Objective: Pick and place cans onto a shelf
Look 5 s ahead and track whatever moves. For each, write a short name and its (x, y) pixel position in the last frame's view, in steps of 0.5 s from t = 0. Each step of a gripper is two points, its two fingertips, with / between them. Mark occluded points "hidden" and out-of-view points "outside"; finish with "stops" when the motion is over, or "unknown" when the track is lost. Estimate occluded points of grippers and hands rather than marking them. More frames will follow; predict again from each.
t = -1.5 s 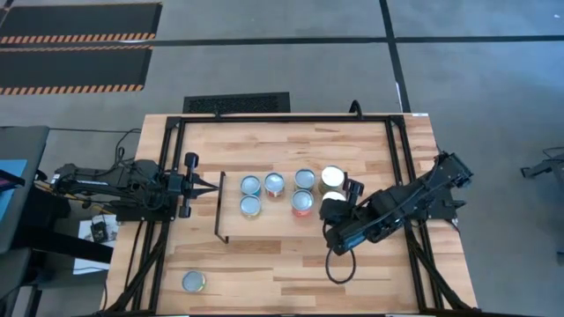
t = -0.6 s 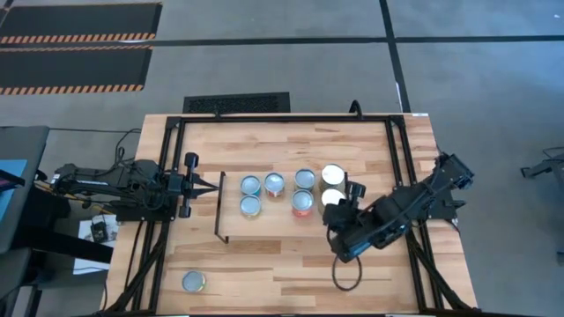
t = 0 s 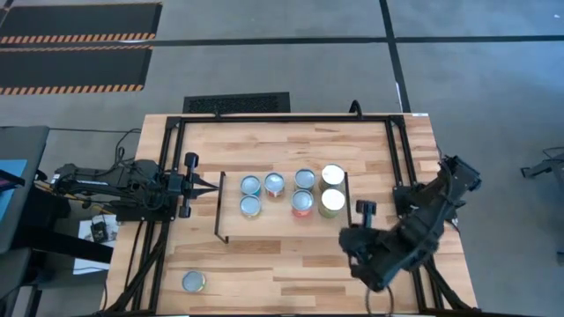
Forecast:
robot's left gripper: (218, 188)/(218, 189) (218, 188)/(218, 189) (218, 188)/(218, 189) (218, 188)/(218, 189) (220, 189)/(220, 189) (222, 190)/(222, 190) (222, 200)/(222, 200) (217, 222)/(216, 222) (200, 254)/(199, 254) (196, 286)/(196, 287) (194, 284)/(193, 294)
robot's right gripper: (338, 230)/(338, 229) (332, 259)/(332, 259) (348, 241)/(348, 241) (363, 196)/(363, 196) (362, 187)/(362, 187) (356, 182)/(356, 182) (353, 177)/(353, 177) stops

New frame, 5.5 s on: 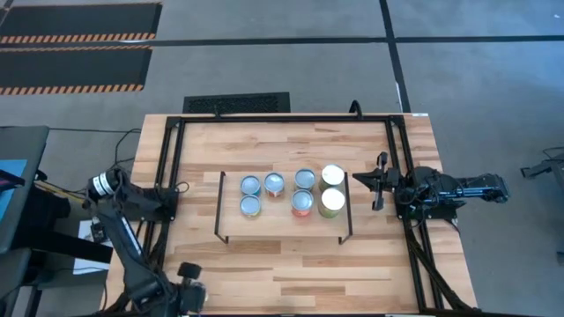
short can with yellow-green label: (196, 292) (252, 255) (274, 233) (275, 223) (275, 212) (275, 206) stops
robot's left gripper: (194, 302)/(194, 302) (251, 271)/(251, 271) (271, 224)/(271, 224) (271, 216)/(271, 216) (273, 215)/(273, 215) (272, 211)/(272, 214) (273, 206)/(273, 212) (274, 208)/(273, 213) (236, 200)/(236, 200) (222, 195)/(222, 195) (220, 180)/(220, 180)

